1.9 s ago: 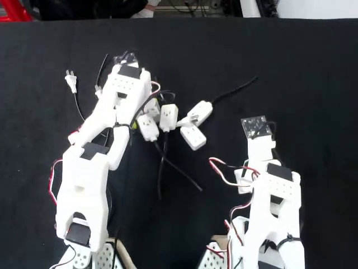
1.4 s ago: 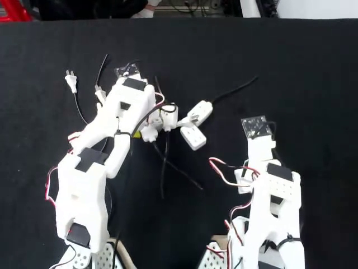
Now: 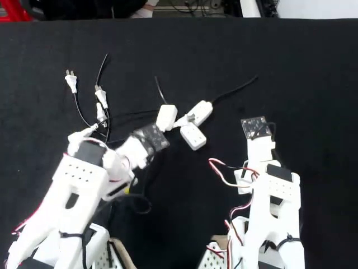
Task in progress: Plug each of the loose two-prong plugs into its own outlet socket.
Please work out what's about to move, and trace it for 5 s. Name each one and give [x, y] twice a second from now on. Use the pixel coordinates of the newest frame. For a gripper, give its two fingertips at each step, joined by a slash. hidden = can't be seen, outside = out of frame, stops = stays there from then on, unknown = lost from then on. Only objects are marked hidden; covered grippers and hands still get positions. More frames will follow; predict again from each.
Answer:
left gripper: [128, 192]/[123, 179] [138, 190]/[129, 179] [148, 187]/[136, 179] [151, 186]/[133, 178] [148, 187]/[128, 178] [141, 185]/[124, 177] [140, 195]/[126, 181] [139, 199]/[127, 185] [140, 208]/[131, 199] [135, 194]/[128, 193] [139, 192]/[132, 195]

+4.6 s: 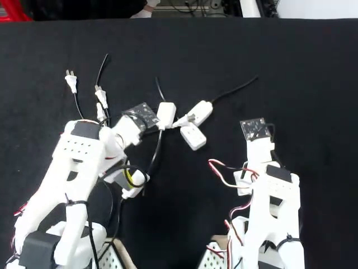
white outlet socket with black cord: [135, 184] [135, 184] [120, 181] [120, 181] [118, 181] [116, 183] [114, 193] [114, 191] [116, 186] [118, 182] hidden
left gripper: [133, 188]/[126, 189] [140, 193]/[133, 196] [134, 171]/[129, 178] [140, 171]/[128, 173] [126, 167]/[129, 168] [108, 169]/[129, 171] [119, 170]/[132, 174] [108, 168]/[130, 173] [109, 171]/[131, 178] [111, 174]/[132, 182] [129, 177]/[143, 188]

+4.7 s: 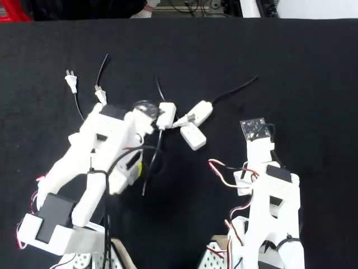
white outlet socket with black cord: [119, 180] hidden hidden hidden [141, 208] [134, 203] stops
left gripper: [112, 175]/[133, 184] [141, 178]/[150, 191] [157, 187]/[159, 202] [152, 200]/[154, 216] [145, 200]/[146, 218] [137, 193]/[138, 211] [134, 192]/[137, 210] [121, 180]/[129, 184] [101, 171]/[108, 171] [102, 177]/[109, 178] [103, 183]/[110, 185]
right gripper: [250, 159]/[258, 157] [250, 159]/[258, 157] [250, 159]/[258, 157] [250, 159]/[258, 157] [250, 159]/[258, 157] [250, 159]/[258, 157] [250, 159]/[258, 157] [246, 156]/[254, 154] [228, 143]/[237, 139] [211, 138]/[219, 130] [195, 132]/[202, 120]

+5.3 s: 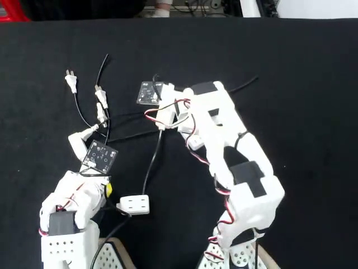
white outlet socket with black cord: [166, 116] [164, 116] [161, 116] [157, 117] stops
white two-prong plug with black cord: [185, 120] hidden hidden hidden [191, 141] hidden hidden hidden hidden hidden hidden
left gripper: [103, 186]/[110, 189] [103, 188]/[110, 191] [103, 188]/[110, 192] [103, 188]/[110, 192] [103, 188]/[110, 192] [103, 188]/[110, 192] [103, 188]/[110, 192] [103, 188]/[110, 191] [101, 181]/[108, 183] [96, 165]/[103, 167] [103, 180]/[110, 184]
right gripper: [185, 129]/[191, 114] [183, 127]/[187, 117] [185, 121]/[189, 112] [188, 108]/[195, 99] [189, 112]/[197, 101] [185, 138]/[194, 125] [185, 153]/[193, 141] [191, 150]/[196, 143] [194, 152]/[200, 146] [196, 158]/[202, 152] [195, 154]/[202, 149]

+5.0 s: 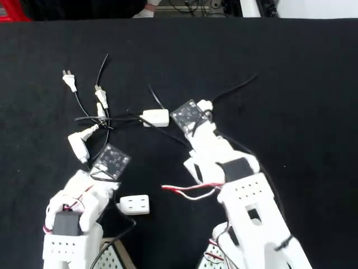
right gripper: [195, 154]/[202, 149] [189, 161]/[196, 155] [189, 171]/[195, 165] [189, 175]/[194, 169] [191, 177]/[197, 169] [193, 179]/[199, 170] [192, 180]/[196, 171] [192, 177]/[197, 169] [207, 163]/[213, 155] [206, 165]/[212, 157] [205, 170]/[211, 162]

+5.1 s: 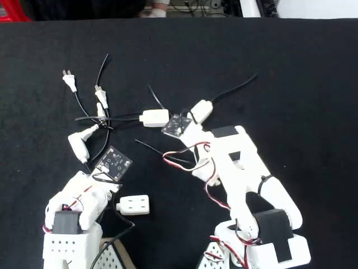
white two-prong plug with black cord: hidden hidden hidden hidden [145, 160] [150, 160] [156, 160] [157, 143] [152, 148] [149, 158] [146, 163]
left gripper: [105, 181]/[111, 184] [105, 181]/[111, 184] [103, 176]/[110, 179] [105, 158]/[114, 159] [115, 139]/[127, 138] [110, 146]/[122, 149] [104, 152]/[116, 160] [117, 156]/[131, 165] [124, 154]/[141, 162] [120, 149]/[141, 156] [117, 147]/[142, 151]
right gripper: [205, 171]/[211, 163] [205, 168]/[211, 160] [202, 153]/[208, 146] [179, 150]/[186, 144] [143, 167]/[151, 161] [146, 164]/[156, 159] [149, 162]/[160, 156] [147, 141]/[160, 140] [143, 144]/[153, 143] [140, 156]/[149, 153] [139, 163]/[147, 157]

